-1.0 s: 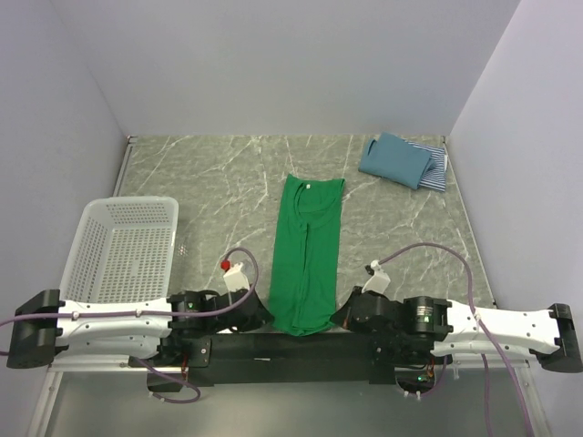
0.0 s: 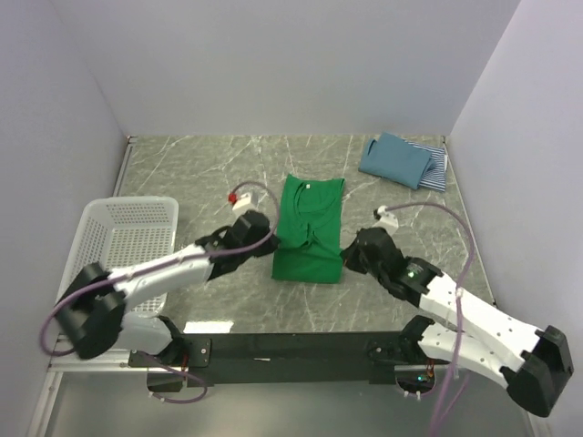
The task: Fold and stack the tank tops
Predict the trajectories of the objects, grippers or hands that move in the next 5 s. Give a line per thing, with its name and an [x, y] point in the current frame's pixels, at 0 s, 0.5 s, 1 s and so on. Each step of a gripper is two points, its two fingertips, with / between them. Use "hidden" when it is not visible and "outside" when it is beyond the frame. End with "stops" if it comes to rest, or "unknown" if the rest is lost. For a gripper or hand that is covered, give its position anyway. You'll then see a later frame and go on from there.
green tank top: [310, 231] [311, 228] [311, 228] [311, 228] [307, 231] [302, 236] [299, 240] [299, 240] [297, 246] [294, 257] [293, 256]
robot's left gripper: [278, 241]/[278, 241] [273, 220]/[288, 214] [272, 214]/[280, 211] [278, 255]/[283, 254] [277, 260]/[279, 259] [259, 274]/[270, 270] [253, 284]/[266, 278] [263, 281]/[268, 278] [267, 284]/[268, 284] [267, 308]/[268, 308] [265, 269]/[265, 269]
robot's right gripper: [343, 253]/[343, 253] [336, 224]/[347, 228] [341, 216]/[355, 221] [343, 227]/[357, 232] [338, 254]/[351, 257] [330, 279]/[343, 282] [322, 292]/[334, 296] [321, 288]/[328, 292] [326, 290]/[326, 290] [330, 309]/[330, 309] [328, 269]/[328, 269]

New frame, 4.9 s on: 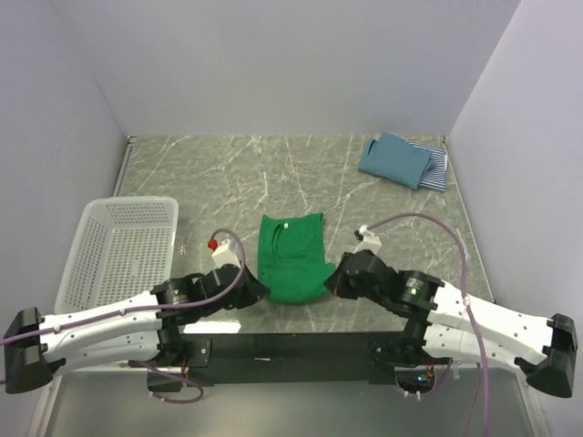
green tank top: [293, 259] [292, 245] [291, 234] [291, 228] [291, 228] [291, 228] [296, 228] [310, 214] [335, 179] [357, 162] [369, 161]
robot's left gripper: [267, 290]/[267, 290] [264, 232]/[265, 232] [268, 199]/[269, 198] [251, 186]/[264, 177] [251, 228]/[263, 223] [255, 236]/[265, 232] [262, 237]/[272, 233] [255, 209]/[272, 202] [250, 217]/[267, 212] [249, 212]/[266, 208] [253, 212]/[269, 209]
robot's right gripper: [326, 282]/[326, 282] [328, 234]/[328, 234] [326, 208]/[326, 208] [328, 210]/[343, 216] [316, 232]/[332, 236] [308, 229]/[324, 235] [316, 233]/[316, 233] [330, 216]/[330, 216] [352, 170]/[352, 170] [370, 142]/[371, 141] [383, 130]/[383, 130]

